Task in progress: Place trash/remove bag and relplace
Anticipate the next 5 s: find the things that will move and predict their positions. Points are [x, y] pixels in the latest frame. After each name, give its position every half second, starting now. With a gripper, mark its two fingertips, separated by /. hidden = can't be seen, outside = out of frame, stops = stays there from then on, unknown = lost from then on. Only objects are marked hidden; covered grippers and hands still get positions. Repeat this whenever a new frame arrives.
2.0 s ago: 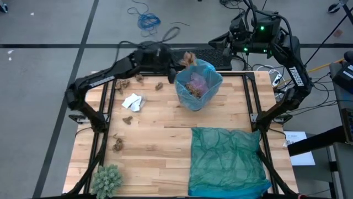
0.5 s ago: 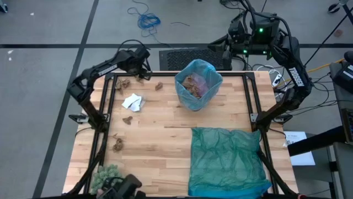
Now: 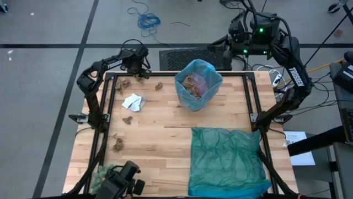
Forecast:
small crumpled brown paper: [140, 79] [140, 79] [140, 79] [139, 78] [142, 78] [145, 78] hidden [188, 69] [191, 78] [195, 82] [196, 82]
robot's left gripper: [136, 74]/[140, 76] [136, 73]/[140, 75] [142, 74]/[145, 75] [140, 74]/[143, 74] [137, 75]/[141, 75] [147, 78]/[148, 78] [156, 72]/[156, 72] [177, 62]/[177, 62] [189, 79]/[189, 79] [184, 73]/[186, 77] [150, 80]/[151, 86]
robot's right gripper: [207, 47]/[207, 47] [206, 48]/[206, 48] [206, 48]/[206, 48] [207, 51]/[207, 51] [207, 53]/[207, 53] [207, 56]/[207, 56] [207, 54]/[207, 54] [205, 49]/[205, 49] stops

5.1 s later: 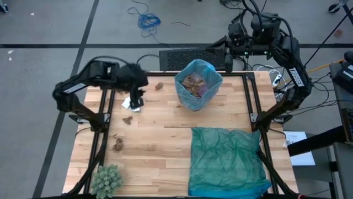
clear plastic wrapper: [139, 104] hidden hidden hidden hidden [138, 99] [160, 77] [181, 65] [190, 77] [194, 82] [194, 82]
creased white paper slip: [130, 101] [130, 101] [130, 101] [130, 100] [131, 98] [132, 97] [137, 96] [141, 96] [141, 96] [141, 96] hidden
robot's left gripper: [143, 86]/[145, 92] [133, 102]/[136, 106] [141, 109]/[144, 113] [137, 105]/[141, 111] [143, 106]/[143, 106] [146, 96]/[146, 96] [157, 73]/[157, 73] [180, 73]/[180, 73] [189, 84]/[190, 85] [179, 73]/[182, 80] [145, 89]/[149, 96]

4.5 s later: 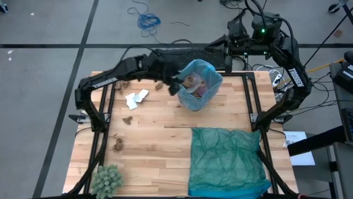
creased white paper slip: [141, 96] hidden hidden hidden hidden hidden hidden [190, 76] [192, 83] stops
robot's left gripper: [179, 73]/[182, 80] [145, 89]/[149, 96] [141, 99]/[144, 105] [140, 96]/[144, 102] [143, 98]/[144, 99] [149, 88]/[149, 88] [170, 63]/[170, 63] [191, 78]/[191, 78] [190, 76]/[192, 81] [158, 75]/[161, 80] [147, 81]/[149, 85]
robot's right gripper: [204, 48]/[204, 48] [204, 48]/[204, 48] [203, 51]/[203, 51] [202, 51]/[202, 51] [202, 51]/[202, 51] [202, 51]/[202, 51] [201, 49]/[201, 49] [195, 55]/[195, 55] [194, 57]/[194, 57] [194, 57]/[194, 57] [195, 61]/[195, 61]

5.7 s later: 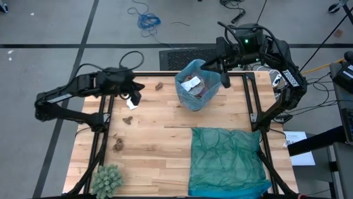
robot's left gripper: [144, 86]/[145, 86] [140, 86]/[140, 86] [140, 89]/[140, 89] [135, 88]/[135, 88] [135, 103]/[135, 103] [129, 110]/[129, 110] [127, 110]/[130, 112] [129, 102]/[132, 101] [127, 106]/[130, 105] [128, 100]/[131, 100] [126, 104]/[129, 104]
robot's right gripper: [200, 69]/[200, 69] [197, 75]/[197, 75] [191, 85]/[191, 85] [221, 81]/[221, 81] [225, 79]/[225, 79] stops

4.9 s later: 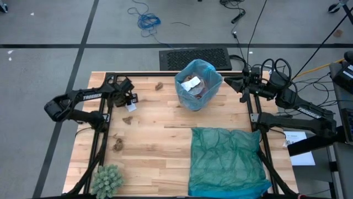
flat white paper slip: [130, 103] [129, 105] [128, 106] [127, 108] [131, 106] [136, 102] stops
robot's left gripper: [125, 105]/[129, 104] [124, 106]/[128, 105] [125, 106]/[128, 106] [122, 110]/[126, 110] [128, 106]/[129, 106] [139, 101]/[139, 101] [134, 98]/[134, 98] [131, 106]/[134, 108] [137, 107]/[141, 105] [131, 110]/[136, 109] [138, 108]/[142, 106]

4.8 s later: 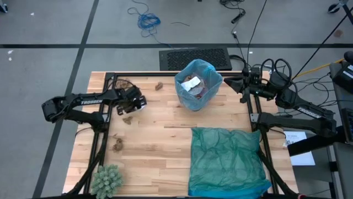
flat white paper slip: [138, 103] [138, 103] [138, 103] [138, 103] [138, 103] [138, 103] [138, 103] [144, 104] [152, 106] [156, 106] [156, 106]
robot's left gripper: [137, 109]/[141, 107] [132, 111]/[136, 109] [134, 107]/[138, 104] [134, 107]/[138, 105] [135, 106]/[139, 103] [134, 106]/[138, 104] [136, 107]/[139, 105] [138, 107]/[139, 107] [144, 102]/[144, 102] [152, 104]/[154, 103] [149, 107]/[154, 106]

